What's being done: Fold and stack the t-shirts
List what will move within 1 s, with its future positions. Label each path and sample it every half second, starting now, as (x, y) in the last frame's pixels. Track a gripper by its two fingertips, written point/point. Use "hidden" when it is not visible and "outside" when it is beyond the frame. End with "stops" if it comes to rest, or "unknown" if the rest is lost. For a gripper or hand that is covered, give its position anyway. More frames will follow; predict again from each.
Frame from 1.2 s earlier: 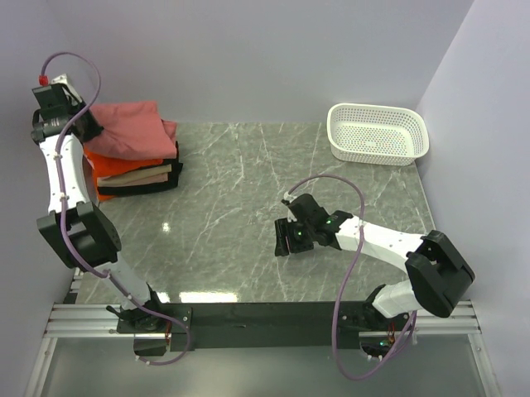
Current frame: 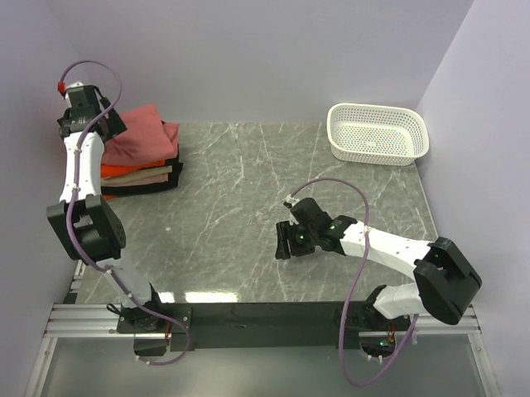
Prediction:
robot's left gripper: (89, 145)/(115, 131) (85, 157)/(116, 140) (147, 206)/(172, 194)
robot's right gripper: (276, 256)/(289, 253) (276, 239)/(290, 236) (306, 206)/(321, 207)

